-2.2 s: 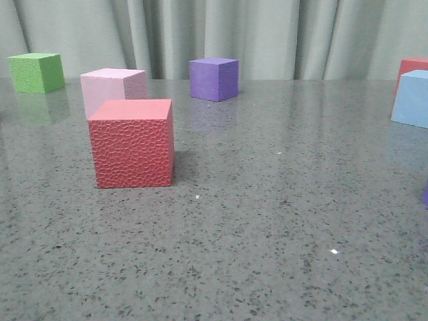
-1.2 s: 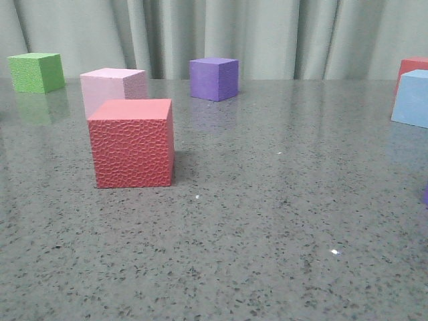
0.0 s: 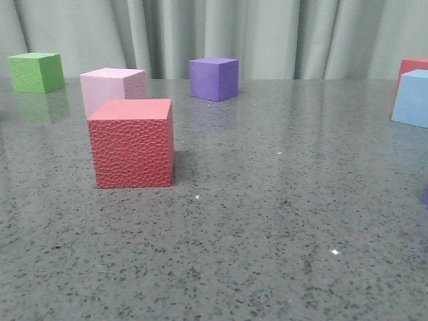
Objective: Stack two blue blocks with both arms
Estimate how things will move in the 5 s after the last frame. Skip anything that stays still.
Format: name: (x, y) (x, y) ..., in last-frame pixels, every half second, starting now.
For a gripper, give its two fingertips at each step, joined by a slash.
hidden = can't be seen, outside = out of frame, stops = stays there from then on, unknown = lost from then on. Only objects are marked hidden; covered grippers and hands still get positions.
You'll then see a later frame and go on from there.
light blue block: (419, 98) (419, 98) (419, 98) (419, 98) (419, 98) (419, 98) (419, 98) (419, 98) (419, 98) (419, 99) (403, 84)
robot's right gripper: outside outside outside outside outside outside (420, 40)/outside (417, 58)/outside (409, 72)/outside (408, 87)/outside (404, 81)/outside

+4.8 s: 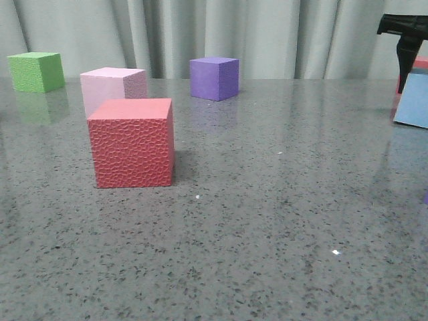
light blue block: (421, 99) (377, 62) (303, 55) (256, 78) (248, 90) (248, 92) (246, 97) (245, 100) stops
robot's right gripper: (409, 88)/outside (358, 55)/(401, 61) (275, 37)/(314, 45) (229, 79)/(266, 86) (228, 79)/(265, 87) (226, 79)/(266, 87) (227, 71)/(267, 78) (233, 2)/(275, 11) outside outside outside

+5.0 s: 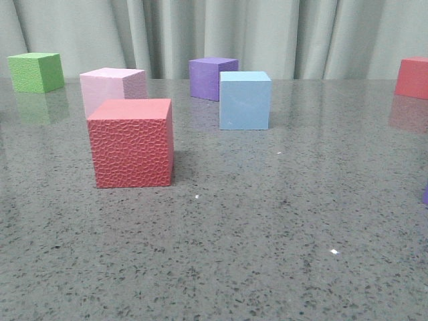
light blue block: hidden hidden hidden hidden hidden hidden hidden hidden (80, 1) (169, 19) (229, 29)

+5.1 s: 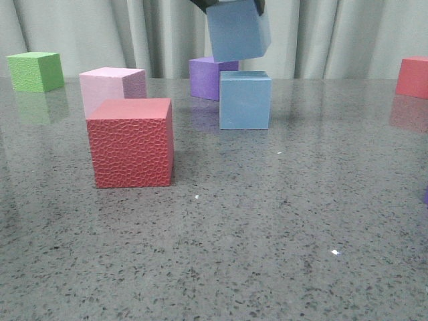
light blue block: (239, 31) (240, 35) (241, 40) (243, 44) (244, 48) stops
robot's left gripper: outside (213, 1)/outside (219, 10)/(246, 1) (219, 11)/(248, 2) (211, 13)/outside (208, 9)/outside outside outside outside outside outside

